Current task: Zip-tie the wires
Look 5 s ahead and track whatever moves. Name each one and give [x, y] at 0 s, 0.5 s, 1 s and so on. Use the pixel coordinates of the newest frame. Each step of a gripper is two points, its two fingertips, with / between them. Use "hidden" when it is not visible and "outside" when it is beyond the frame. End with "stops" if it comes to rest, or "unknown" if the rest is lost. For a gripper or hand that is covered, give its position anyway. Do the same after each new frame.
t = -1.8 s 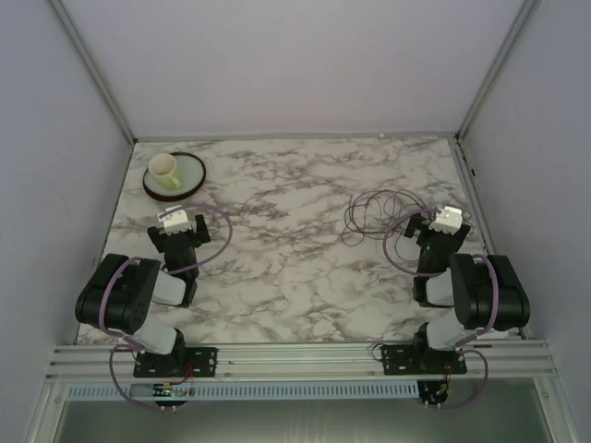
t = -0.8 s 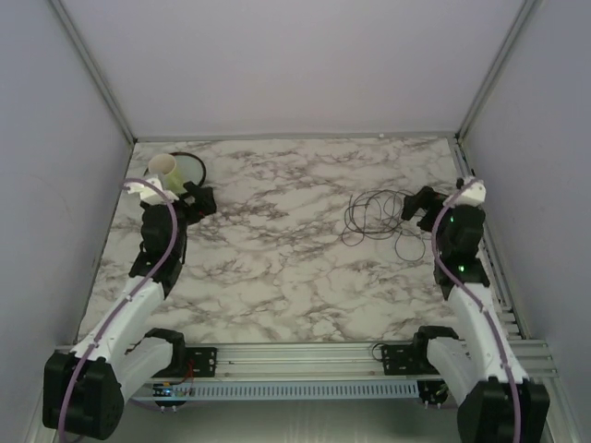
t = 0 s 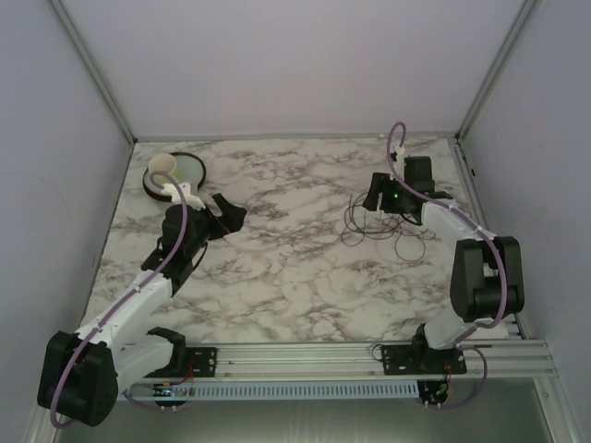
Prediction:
purple wire: [396, 222] [396, 222] [397, 211] [398, 209] [400, 207] [401, 205] [403, 175] [397, 168] [352, 195] [344, 169] [342, 156]
robot's left gripper: [220, 217]/[245, 210] [224, 211]/[249, 204] [270, 173]/[295, 180] [328, 174]/[350, 191] [360, 194]/[376, 212] [371, 211]/[373, 213] [368, 171]/[368, 171] [341, 136]/[341, 136] [242, 189]/[242, 189] [238, 144]/[238, 144] [223, 133]/[223, 133]
robot's right gripper: [364, 204]/[384, 205] [377, 208]/[377, 208] [395, 169]/[396, 169] [400, 158]/[400, 158] [401, 160]/[402, 160] [403, 159]/[404, 159] [417, 159]/[418, 159] [421, 165]/[422, 165] [366, 197]/[366, 197] [406, 149]/[407, 149] [424, 150]/[425, 150]

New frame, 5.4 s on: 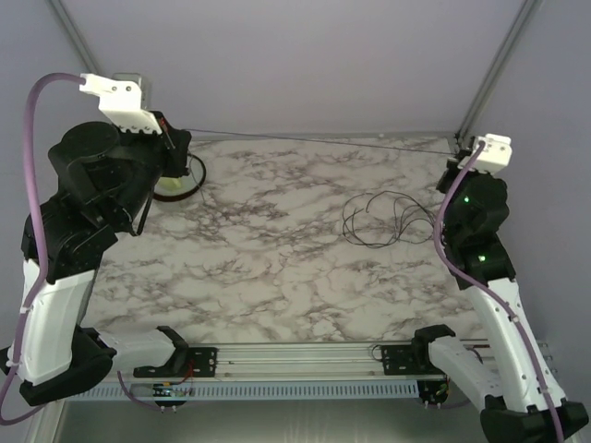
purple wire: [337, 155] [341, 183] [340, 221] [341, 243] [347, 254] [345, 254] stops
robot's left gripper: [185, 131]/[185, 131] [196, 150]/[196, 150] [206, 213]/[206, 213] [213, 234]/[213, 234] [230, 249]/[230, 249] [231, 250]/[231, 250] [232, 244]/[235, 247] [218, 230]/[243, 247] [220, 193]/[254, 206] [223, 199]/[255, 211] [223, 203]/[256, 215]
robot's right gripper: [461, 155]/[461, 155] [501, 183]/[501, 183] [463, 232]/[464, 233] [456, 246]/[457, 247] [457, 252]/[468, 255] [443, 240]/[477, 246] [430, 228]/[466, 232] [392, 205]/[424, 209] [341, 190]/[363, 193] [337, 198]/[353, 200] [344, 195]/[344, 195]

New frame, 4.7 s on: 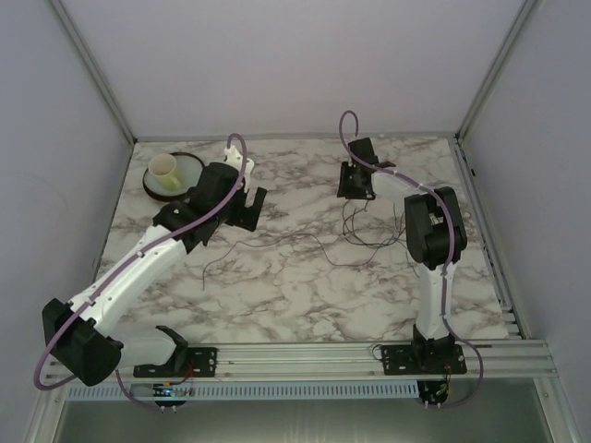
white wire: [386, 210] [380, 201] [374, 192] [369, 185] [365, 185] [358, 178] [349, 170] [340, 157] [330, 143] [345, 141] [362, 155]
robot's left gripper: [223, 201]/[255, 213] [227, 201]/[259, 214] [267, 169]/[295, 184] [320, 164]/[344, 180] [349, 157]/[361, 165] [348, 163]/[348, 163] [330, 152]/[330, 152] [327, 157]/[327, 157] [293, 135]/[293, 135] [275, 164]/[275, 164] [288, 169]/[288, 169]
robot's right gripper: [338, 196]/[345, 197] [347, 183]/[348, 183] [355, 128]/[355, 128] [354, 140]/[355, 140] [350, 142]/[351, 142] [365, 144]/[383, 147] [373, 187]/[400, 188] [350, 223]/[368, 223] [383, 183]/[384, 183] [433, 138]/[434, 138] [494, 157]/[495, 158]

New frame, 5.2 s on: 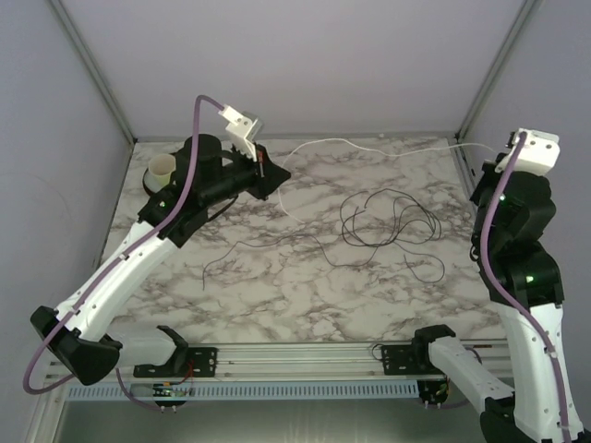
white wire: [368, 160] [336, 205] [313, 234] [304, 246] [303, 251] stops
robot's left gripper: [290, 173]/[290, 173] [265, 208]/[265, 208] [224, 235]/[224, 235] [209, 253]/[209, 253] [208, 258]/[210, 259] [197, 250]/[218, 258] [193, 194]/[228, 197] [221, 176]/[252, 183] [225, 174]/[255, 182] [233, 171]/[262, 180] [309, 176]/[330, 196]
robot's right gripper: [497, 168]/[498, 169] [423, 226]/[424, 226] [383, 243]/[383, 242] [375, 251]/[375, 251] [372, 255]/[374, 254] [360, 241]/[379, 235] [381, 212]/[402, 215] [362, 206]/[379, 209] [359, 204]/[367, 206] [368, 201]/[368, 201] [373, 172]/[374, 172]

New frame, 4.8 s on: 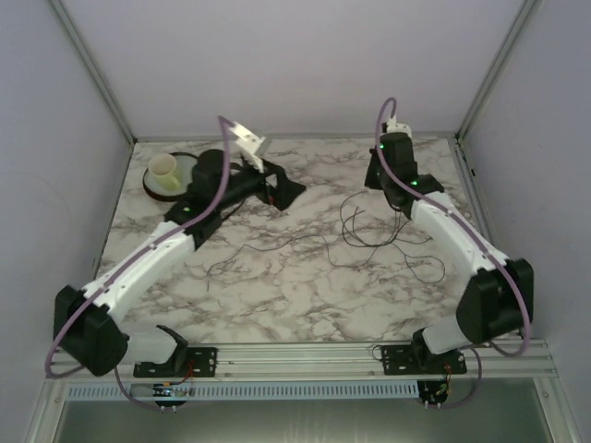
black wire: [392, 216] [390, 212] [387, 211] [385, 211] [383, 206] [375, 196] [369, 187] [359, 176] [336, 166] [313, 155] [300, 160]
dark brown wire: [386, 221] [386, 221] [386, 221] [386, 221] [385, 222] [371, 227] [357, 230] [359, 225] [366, 217] [373, 210] [374, 208]
robot's left gripper: [281, 169]/[305, 186] [343, 184]/[361, 210] [361, 172]/[380, 197] [376, 179]/[381, 185] [372, 171]/[372, 171] [377, 112]/[377, 112] [381, 115]/[381, 115] [377, 100]/[377, 100] [272, 116]/[272, 116] [198, 120]/[198, 120] [166, 137]/[166, 137]
robot's right gripper: [370, 175]/[371, 175] [378, 182]/[379, 182] [372, 188]/[373, 188] [372, 188]/[372, 188] [388, 173]/[410, 176] [383, 207]/[415, 209] [370, 196]/[399, 193] [381, 167]/[382, 167] [396, 141]/[396, 141] [417, 157]/[418, 157] [444, 164]/[445, 164]

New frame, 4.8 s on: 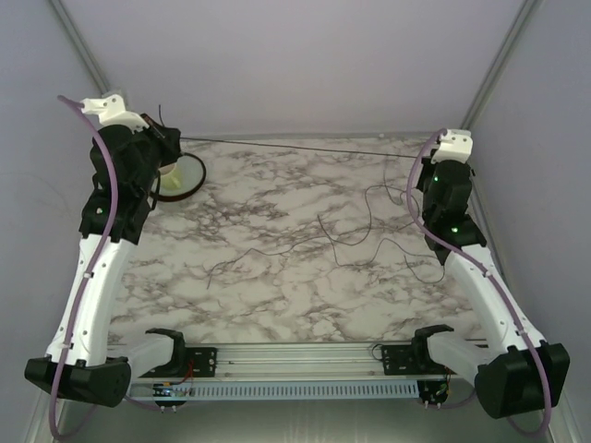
black wire: [298, 150] [304, 181] [310, 212] [308, 243] [304, 263] [302, 267] [304, 266] stops
dark brown wire: [377, 205] [369, 215] [362, 225] stops
robot's left gripper: [174, 129]/[174, 129] [173, 162]/[173, 162] [187, 206]/[187, 206] [195, 245]/[195, 245] [204, 260]/[204, 260] [201, 264]/[203, 262] [178, 244]/[200, 227] [174, 219]/[202, 204] [196, 192]/[224, 184] [287, 161]/[310, 172] [343, 160]/[360, 179]
robot's right gripper: [437, 163]/[438, 163] [452, 178]/[452, 178] [453, 204]/[454, 204] [431, 236]/[432, 236] [419, 249]/[423, 248] [411, 247]/[424, 241] [385, 205]/[401, 203] [366, 184]/[381, 181] [375, 184]/[376, 184] [382, 177]/[383, 176] [380, 180]/[381, 180]

